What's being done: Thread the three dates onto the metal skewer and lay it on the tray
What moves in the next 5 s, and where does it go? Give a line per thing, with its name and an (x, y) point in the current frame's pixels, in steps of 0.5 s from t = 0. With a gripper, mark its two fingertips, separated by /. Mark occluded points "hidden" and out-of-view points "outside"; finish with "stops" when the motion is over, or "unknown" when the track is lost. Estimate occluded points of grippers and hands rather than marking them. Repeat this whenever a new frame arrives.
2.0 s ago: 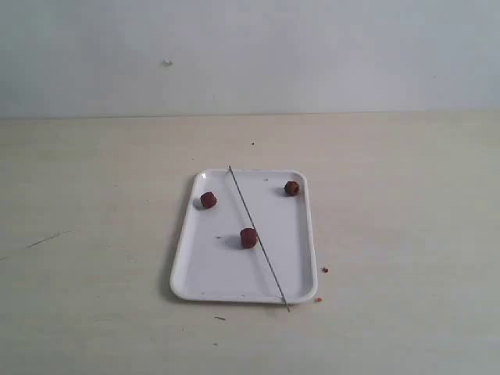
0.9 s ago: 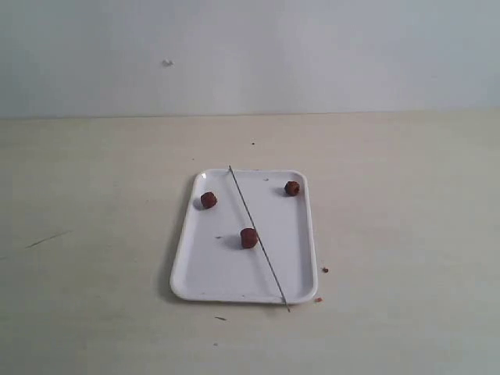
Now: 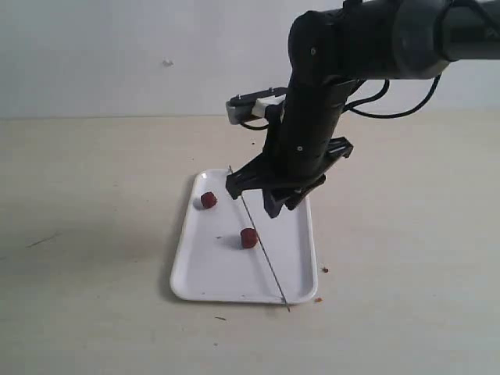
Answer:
thin metal skewer: (259, 238) (259, 238) (259, 238) (257, 239) (255, 239) (252, 201) (266, 87) (345, 108) (329, 111) (350, 115) (370, 119)
robot's left gripper: outside outside outside outside outside outside outside outside outside (45, 89)/(47, 89) (185, 165)/(211, 181)
robot's right gripper: (266, 213)/(285, 206) (252, 264)/(277, 254) (248, 265)/(271, 255) (250, 269)/(273, 260) (266, 267)/(267, 267) (262, 232)/(263, 231) (290, 130)/(291, 129) (348, 150)/(349, 150) (344, 149)/(345, 149) (387, 148)/(389, 147) (383, 154)/(384, 153)

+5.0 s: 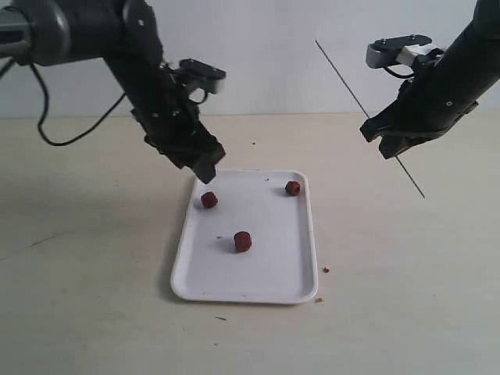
thin metal skewer: (370, 119) (370, 119) (370, 119) (368, 118) (367, 116) (365, 114) (363, 113) (362, 112) (327, 148) (276, 176) (266, 160)
dark red date: (209, 200) (209, 200) (209, 200) (209, 200) hidden hidden hidden hidden hidden hidden (216, 72)
robot's left gripper: (185, 165)/(211, 181) (198, 187)/(220, 207) (199, 185)/(221, 206) (201, 194)/(222, 214) (203, 201)/(216, 214) (202, 201)/(217, 213) (202, 203)/(216, 214) (212, 199)/(222, 205) (218, 113)/(226, 105) (215, 78)/(221, 67) (218, 78)/(224, 67)
robot's right gripper: (383, 154)/(384, 153) (381, 154)/(383, 153) (381, 153)/(382, 153) (380, 153)/(381, 153) (379, 152)/(381, 151) (376, 150)/(377, 150) (374, 149)/(376, 149) (373, 149)/(374, 149) (338, 181)/(339, 181) (289, 211)/(290, 211) (275, 194)/(276, 194)

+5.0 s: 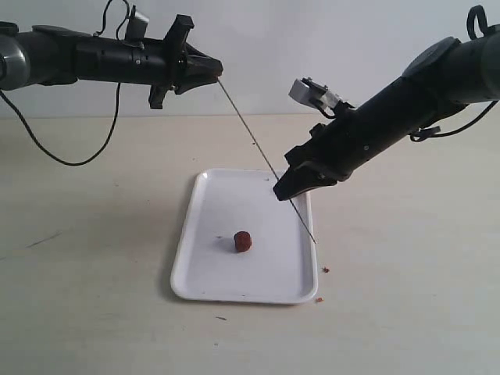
thin metal skewer: (266, 160) (267, 158) (270, 156) (272, 155) (270, 156) (270, 157) (270, 146) (267, 122) (272, 100) (336, 105) (347, 108)
dark red date: (216, 72) (217, 70) (219, 68) (220, 66) (218, 66) (219, 69) (232, 75) (255, 85) (275, 105) (341, 122) (351, 128)
robot's left gripper: (218, 78)/(224, 67) (220, 77)/(225, 66) (223, 71)/(227, 59) (223, 69)/(227, 57) (222, 73)/(227, 62) (218, 72)/(223, 61) (225, 79)/(231, 69) (270, 95)/(278, 86) (280, 116)/(304, 94) (258, 134)/(284, 120) (231, 198)/(251, 220)
robot's right gripper: (275, 194)/(276, 194) (276, 191)/(277, 191) (279, 192)/(279, 191) (282, 192)/(283, 192) (282, 192)/(283, 192) (282, 196)/(283, 196) (283, 192)/(284, 192) (267, 149)/(268, 149) (270, 139)/(271, 139) (342, 140)/(343, 140) (347, 145)/(347, 145)

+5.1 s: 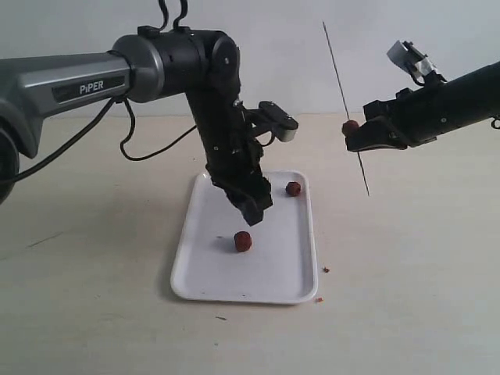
thin metal skewer: (346, 109) (344, 110) (344, 110) (344, 110) (344, 110) (344, 110) (343, 110) (343, 111) (342, 111) (342, 114) (321, 140)
dark red date: (351, 129) (348, 130) (348, 130) (348, 130) (348, 130) (348, 130) (347, 131) (347, 132) (346, 132) (346, 134) (327, 159)
dark red date: (242, 241) hidden hidden hidden hidden hidden hidden hidden (238, 245) (247, 240) (244, 178)
robot's left gripper: (238, 201)/(256, 225) (232, 225)/(249, 252) (235, 233)/(247, 263) (241, 225)/(252, 255) (241, 230)/(249, 258) (247, 236)/(254, 256) (247, 237)/(255, 256) (240, 241)/(254, 257) (238, 242)/(253, 258) (240, 244)/(253, 255) (258, 163)/(270, 155)
robot's right gripper: (346, 146)/(347, 146) (344, 147)/(345, 147) (344, 147)/(345, 147) (344, 147)/(345, 147) (344, 147)/(345, 147) (344, 147)/(344, 147) (343, 148)/(344, 148) (343, 148)/(343, 148) (343, 148)/(343, 148) (343, 148)/(343, 148) (342, 168)/(342, 169)

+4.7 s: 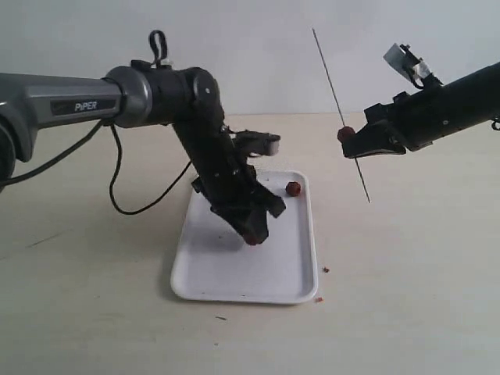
thin metal skewer: (341, 116) (308, 156) (287, 183) (287, 187) (288, 183) (289, 173) (285, 144) (280, 130) (289, 124) (317, 124) (342, 126)
dark red date: (346, 135) (315, 175) (296, 201) (297, 204) (297, 200) (296, 191) (291, 164) (285, 152) (294, 146) (321, 145) (345, 146)
dark red date: (252, 236) (239, 140) (230, 82) (227, 86) (235, 98) (258, 109) (276, 122) (279, 125) (291, 125) (318, 124) (342, 126)
robot's left gripper: (248, 237)/(263, 243) (244, 108)/(251, 93) (234, 85)/(240, 70) (228, 91)/(236, 79) (230, 97)/(238, 85) (254, 109)/(263, 100) (280, 124)/(290, 117) (282, 129)/(292, 123) (279, 131)/(299, 116) (280, 125)/(299, 108) (264, 172)/(293, 172)
robot's right gripper: (343, 152)/(344, 152) (333, 188)/(334, 188) (297, 217)/(298, 217) (298, 223)/(298, 223) (299, 220)/(299, 220) (297, 217)/(298, 217) (288, 177)/(288, 177) (278, 165)/(279, 165) (277, 164)/(278, 164) (297, 163)/(298, 164) (343, 161)/(343, 161)

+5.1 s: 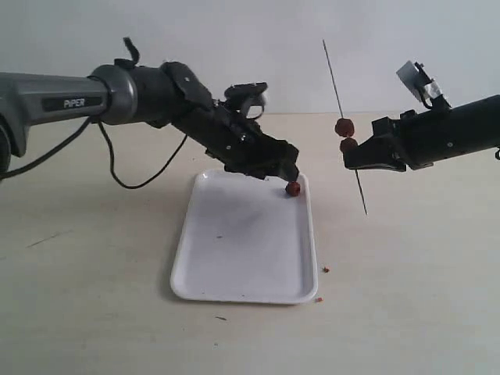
thin metal skewer: (345, 127) (345, 132) (346, 135) (347, 136) (348, 136) (348, 136) (348, 136) (347, 138) (344, 148) (343, 179) (336, 180)
dark red date: (348, 147) (350, 151) (351, 155) (352, 155) (353, 155) (353, 155) (353, 155) (353, 157) (350, 167) (350, 196) (344, 198)
dark red date: (345, 127) (345, 132) (346, 136) (347, 136) (348, 137) (348, 137) (348, 137) (347, 139) (344, 148) (341, 177) (335, 179)
dark red date: (292, 188) (292, 188) (292, 188) (292, 188) (292, 188) (292, 188) (292, 188) hidden (255, 116) (261, 91) (266, 74)
robot's left gripper: (269, 175)/(301, 179) (286, 150)/(294, 186) (291, 169)/(281, 205) (295, 167)/(287, 200) (299, 170)/(290, 200) (298, 177)/(293, 198) (297, 180)/(293, 197) (295, 177)/(296, 194) (254, 117)/(270, 122) (258, 96)/(271, 85) (262, 79)/(272, 65)
robot's right gripper: (343, 162)/(344, 162) (345, 168)/(346, 168) (347, 171)/(348, 171) (348, 171)/(349, 171) (348, 171)/(349, 171) (348, 171)/(349, 171) (348, 171)/(349, 171) (348, 171)/(349, 171) (349, 177)/(350, 177) (349, 214)/(349, 215) (343, 214)/(343, 214)

